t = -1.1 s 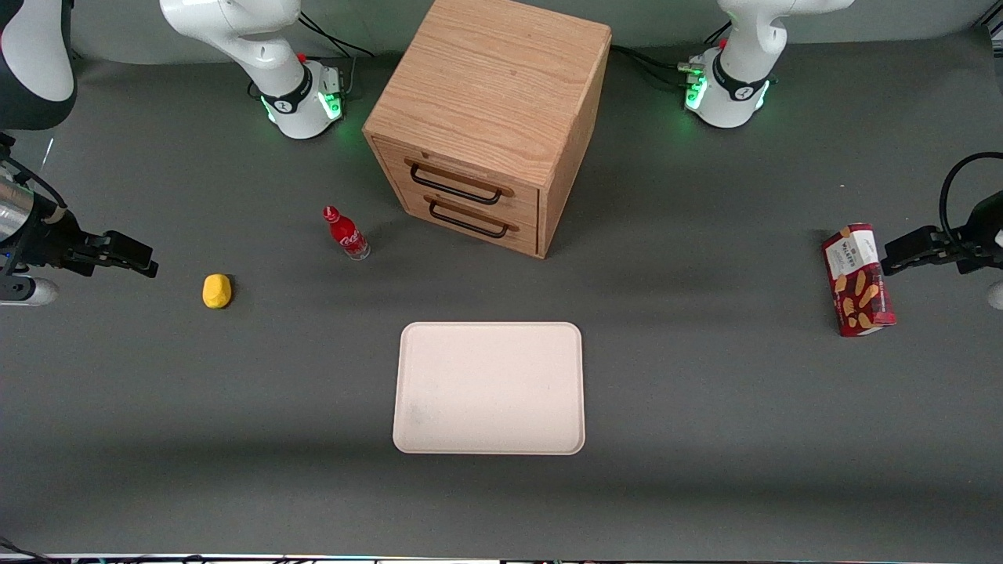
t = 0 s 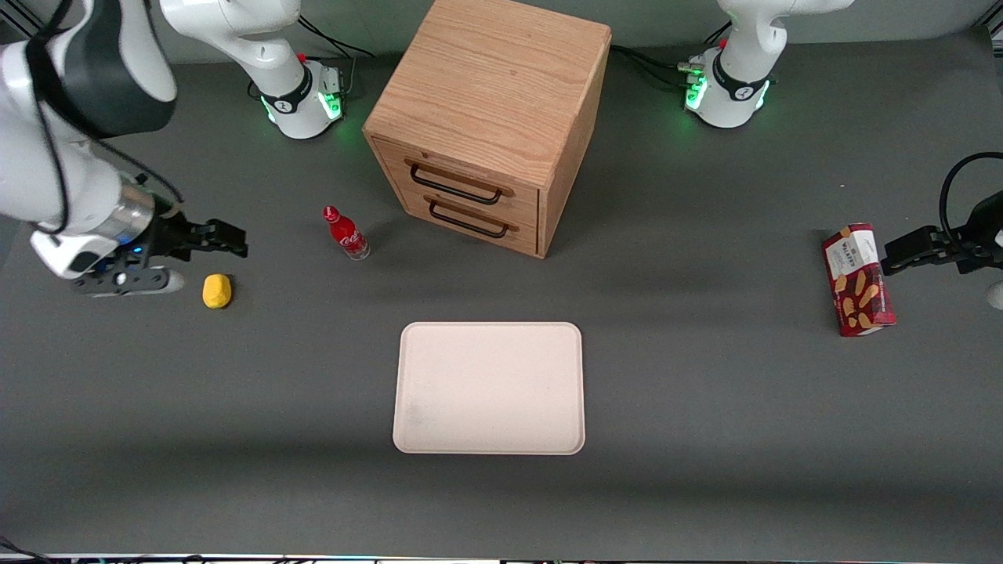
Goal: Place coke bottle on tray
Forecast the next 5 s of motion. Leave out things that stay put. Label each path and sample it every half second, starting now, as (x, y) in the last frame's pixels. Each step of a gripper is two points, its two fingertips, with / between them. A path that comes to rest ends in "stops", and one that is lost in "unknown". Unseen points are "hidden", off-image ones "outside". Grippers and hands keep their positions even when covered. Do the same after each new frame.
red coke bottle: (346, 233) (346, 233) (346, 233) (346, 233) (346, 233) (346, 233) (346, 233) (346, 233) (348, 236) (346, 248) (326, 274)
gripper: (192, 256)/(244, 253) (265, 225)/(314, 222) (288, 229)/(332, 226) (303, 225)/(345, 222) (304, 224)/(346, 221) (307, 224)/(348, 222) (316, 222)/(354, 220) (330, 223)/(347, 222) (331, 225)/(347, 224) (326, 235)/(343, 233) (300, 259)/(320, 257)

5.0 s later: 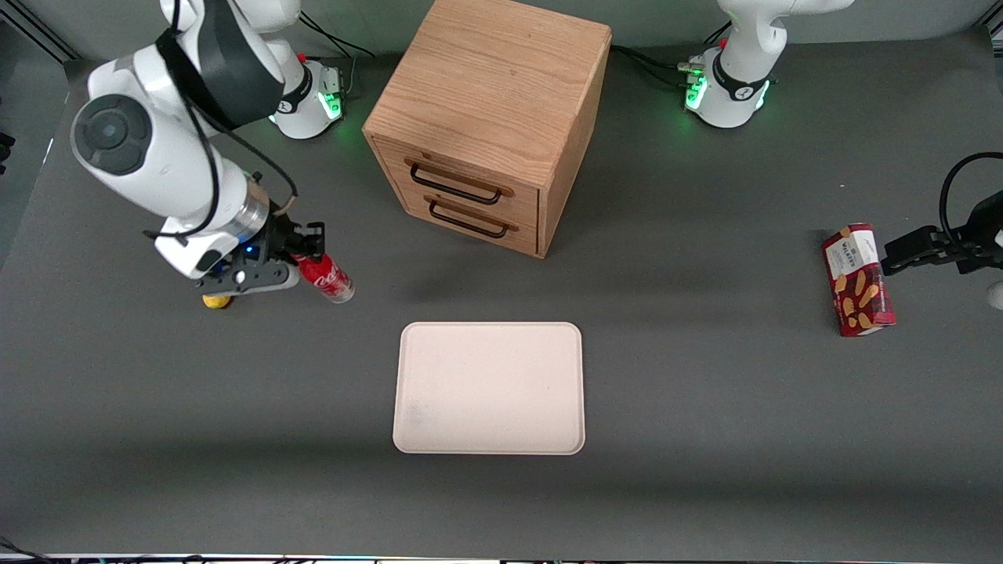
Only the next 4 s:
red coke bottle: (324, 276) (333, 326) (359, 368) (399, 403) (408, 410) stops
gripper: (297, 263)/(317, 260) (290, 312)/(311, 309) (342, 364)/(363, 360) (384, 398)/(403, 393) (390, 398)/(408, 393) (385, 400)/(411, 393) (366, 409)/(413, 397) (281, 382)/(333, 377) (166, 288)/(217, 290)

